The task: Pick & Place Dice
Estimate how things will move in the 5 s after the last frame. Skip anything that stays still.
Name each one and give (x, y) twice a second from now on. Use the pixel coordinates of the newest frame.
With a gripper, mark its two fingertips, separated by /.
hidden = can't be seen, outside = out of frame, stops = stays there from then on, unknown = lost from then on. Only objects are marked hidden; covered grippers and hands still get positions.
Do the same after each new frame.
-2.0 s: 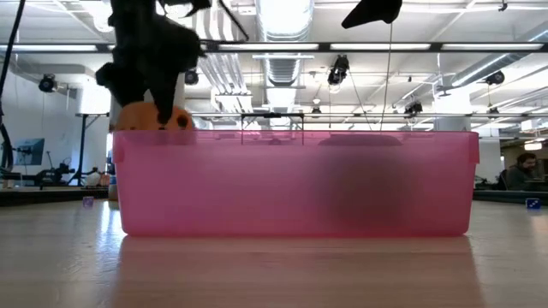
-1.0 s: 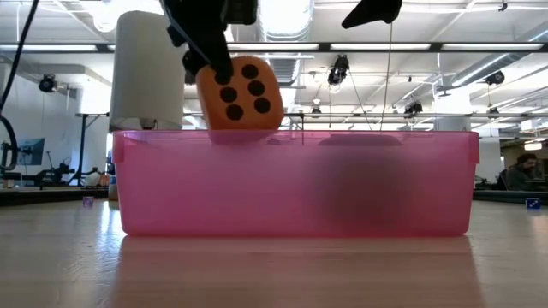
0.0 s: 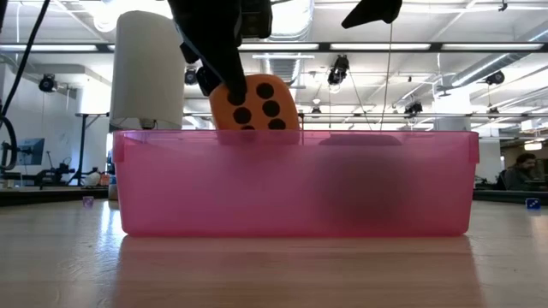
large orange die: (254, 118) (254, 118) (254, 118) (254, 121) (252, 126) (250, 131) stops
robot's left gripper: (244, 120)/(243, 94) (245, 120)/(242, 95) (245, 119)/(243, 98) (245, 120)/(242, 97) (245, 120)/(243, 99) (240, 129)/(239, 109) (240, 130)/(240, 110) stops

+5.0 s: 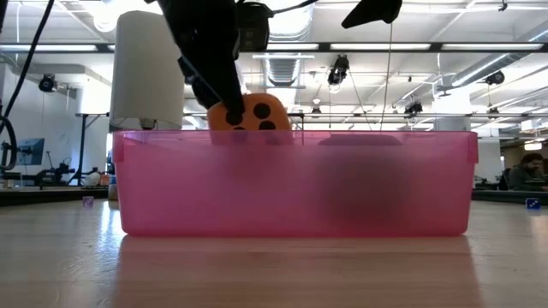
robot's left gripper: (240, 133)/(241, 114) (240, 132)/(242, 114) (241, 133)/(242, 114) (241, 132)/(241, 114) (241, 132)/(241, 114) (241, 132)/(241, 113) (246, 131)/(250, 111) stops
robot's right gripper: outside/(343, 26) outside/(343, 26) outside/(343, 26) outside/(343, 26) outside/(336, 16) outside outside outside outside outside outside

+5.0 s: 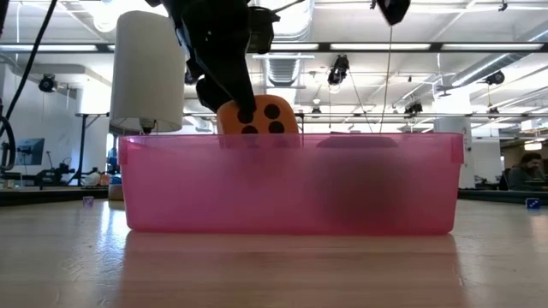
large orange die: (259, 134) (261, 133) (263, 131) (263, 132) (264, 133) (269, 140) (278, 181) stops
robot's left gripper: (246, 132)/(252, 112) (246, 132)/(251, 111) (250, 130)/(255, 108) (251, 129)/(256, 108) (255, 128)/(259, 106) (257, 126)/(262, 104) (259, 124)/(263, 102) (239, 105)/(239, 79) (211, 89)/(205, 64) (191, 74)/(189, 48) (186, 76)/(183, 49)
robot's right gripper: outside (304, 51)/(304, 52) (271, 76)/(271, 77) (248, 87)/(249, 88) (256, 101)/(256, 102) (249, 102)/(249, 103) (256, 126)/(256, 127) (275, 80)/(275, 81) (316, 21)/(316, 22) (339, 38)/(340, 39) (342, 56)/(344, 59)

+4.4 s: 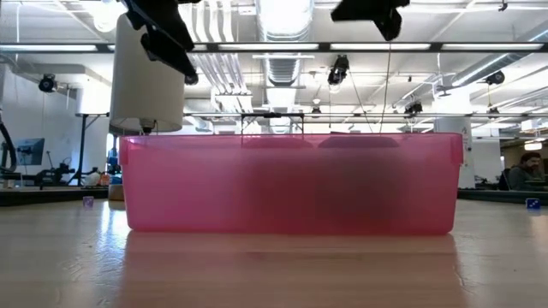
robot's left gripper: (193, 76)/(192, 51) (185, 76)/(182, 50) (192, 74)/(201, 60) (199, 66)/(213, 49) (202, 66)/(223, 46) (213, 64)/(235, 42) (212, 67)/(233, 46) stops
robot's right gripper: (333, 21)/(333, 22) (345, 57)/(346, 58) (334, 73)/(342, 78) (346, 103)/(357, 108) (358, 120)/(367, 123) (358, 119)/(367, 123) (358, 119)/(367, 123) (358, 119)/(367, 123) (358, 119)/(367, 123) (356, 128)/(362, 132) (357, 135)/(363, 139)

